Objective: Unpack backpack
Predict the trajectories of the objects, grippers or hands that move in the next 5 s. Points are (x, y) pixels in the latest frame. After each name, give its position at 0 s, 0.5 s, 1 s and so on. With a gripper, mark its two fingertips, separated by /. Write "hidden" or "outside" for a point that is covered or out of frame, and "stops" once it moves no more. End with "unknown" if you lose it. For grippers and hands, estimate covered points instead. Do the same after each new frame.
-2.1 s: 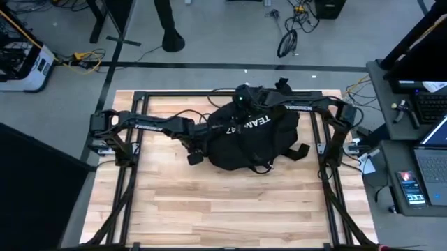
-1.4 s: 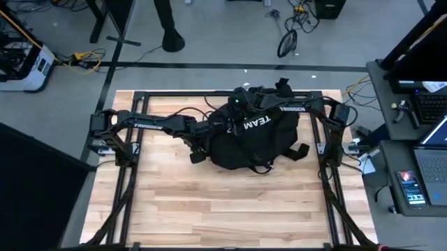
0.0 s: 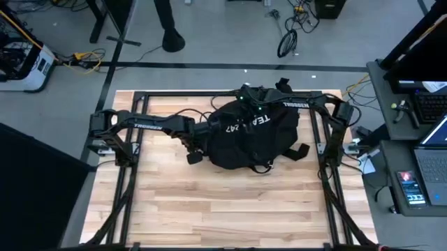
left gripper: (225, 126)/(226, 130) (226, 125)/(226, 128) (224, 122)/(225, 126) (223, 122)/(225, 125) (223, 122)/(225, 126) (222, 123)/(224, 126) (224, 124)/(226, 127) (220, 120)/(217, 129) (210, 114)/(201, 122) (212, 118)/(203, 125) (211, 124)/(202, 130)
right gripper: (238, 123)/(247, 125) (236, 119)/(246, 121) (231, 122)/(240, 124) (226, 127)/(235, 129) (225, 128)/(233, 130) (224, 130)/(230, 132) (235, 128)/(239, 130) (240, 126)/(244, 127) stops

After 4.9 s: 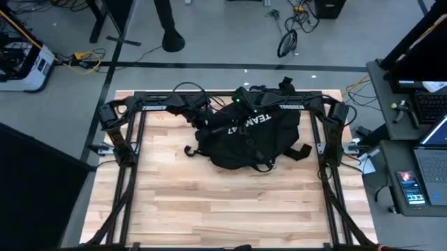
left gripper: (212, 123)/(203, 128) (208, 128)/(198, 137) (205, 130)/(196, 139) (206, 121)/(197, 129) (208, 121)/(200, 127) (210, 127)/(204, 131) (212, 127)/(207, 130) (213, 127)/(210, 129) stops
right gripper: (238, 125)/(243, 126) (235, 123)/(242, 124) (233, 119)/(241, 121) (233, 112)/(241, 114) (234, 109)/(242, 111) (234, 109)/(242, 111) (231, 117)/(239, 118) (229, 124)/(237, 125) (227, 125)/(234, 126) (226, 125)/(231, 126) (225, 125)/(230, 126)

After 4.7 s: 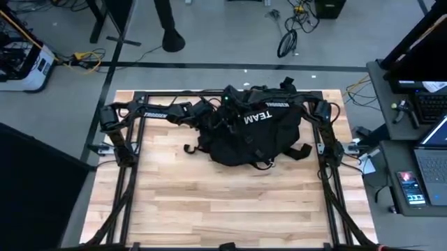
black backpack: (251, 129) (251, 129) (251, 129) (251, 129) (251, 129) (251, 129) (247, 131) (240, 132) (236, 133) (235, 133) (237, 136)
left gripper: (214, 127)/(211, 129) (214, 127)/(211, 129) (214, 128)/(211, 130) (214, 128)/(211, 130) (213, 128)/(210, 130) (212, 130)/(209, 132) (207, 131)/(205, 134) (202, 131)/(199, 134) (204, 125)/(198, 130) (213, 116)/(202, 123) (219, 117)/(211, 122)
right gripper: (225, 125)/(230, 125) (225, 125)/(229, 126) (224, 125)/(228, 126) (224, 125)/(228, 126) (225, 127)/(229, 127) (235, 119)/(239, 120) (252, 107)/(255, 108) (268, 97)/(271, 98) (264, 96)/(269, 97) (243, 104)/(251, 106) (239, 116)/(245, 118)

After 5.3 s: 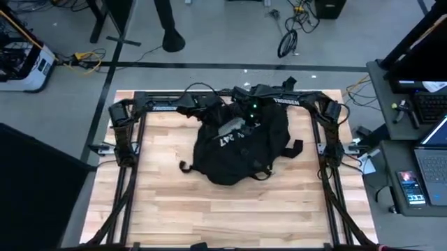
clear pouch with yellow trim and blue contents: (235, 135) (233, 137) (234, 140) (234, 141) (233, 141) (233, 140) (234, 137) (233, 135) (231, 133) (229, 132) (226, 132)
right gripper: (244, 126)/(249, 127) (247, 147)/(251, 147) (248, 166)/(252, 165) (247, 167)/(251, 167) (245, 161)/(249, 161) (245, 162)/(249, 162) (242, 149)/(246, 149) (240, 146)/(244, 146) (238, 140)/(242, 141) (235, 135)/(239, 136) (231, 131)/(235, 133)

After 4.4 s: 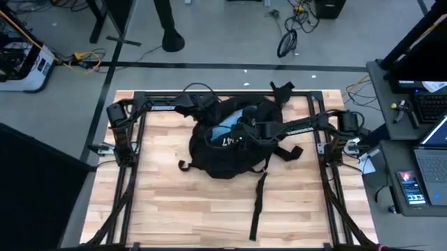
black backpack: (235, 136) (233, 136) (231, 135) (230, 135) (230, 133) (223, 135) (221, 138) (222, 139) (224, 139) (236, 140) (256, 142)
clear pouch with yellow trim and blue contents: (230, 132) (226, 132) (223, 132) (219, 132) (214, 132) (205, 137) (201, 145) (201, 146) (204, 147) (219, 150) (243, 155)
left gripper: (217, 121)/(214, 123) (218, 119)/(214, 122) (219, 118)/(215, 120) (219, 115)/(216, 118) (220, 110)/(217, 114) (212, 117)/(210, 121) (211, 121)/(206, 127) (212, 121)/(206, 130) (214, 120)/(208, 129) (220, 122)/(216, 130) (229, 125)/(227, 134)
right gripper: (235, 136)/(240, 137) (232, 132)/(236, 133) (228, 128)/(232, 130) (224, 123)/(228, 125) (226, 117)/(229, 119) (217, 119)/(221, 121) (214, 126)/(218, 128) (215, 129)/(218, 131) (219, 129)/(222, 131) (233, 131)/(237, 132) (254, 134)/(258, 134)

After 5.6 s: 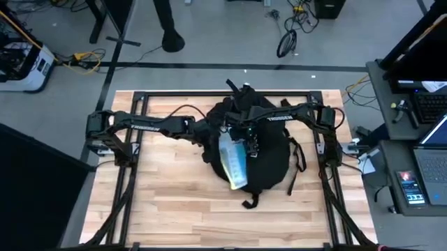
black backpack: (249, 143) (249, 143) (246, 142) (246, 141) (245, 141) (245, 141) (242, 141) (235, 141) stops
clear pouch with yellow trim and blue contents: (235, 157) (236, 157) (231, 156) (233, 155) (237, 154) (240, 150) (231, 145) (217, 135) (207, 141) (198, 155) (190, 170)
left gripper: (226, 128)/(223, 137) (230, 128)/(227, 139) (225, 137)/(221, 146) (224, 140)/(221, 150) (229, 138)/(228, 143) (231, 132)/(231, 136) (224, 126)/(223, 130) (208, 117)/(207, 121) (205, 119)/(202, 124) (209, 129)/(206, 134) (214, 138)/(209, 145)
right gripper: (243, 139)/(247, 139) (245, 138)/(249, 138) (244, 137)/(248, 137) (245, 137)/(249, 137) (240, 138)/(244, 138) (235, 130)/(239, 130) (229, 124)/(233, 125) (216, 117)/(220, 118) (213, 117)/(218, 118) (217, 122)/(222, 123) (221, 127)/(225, 128)

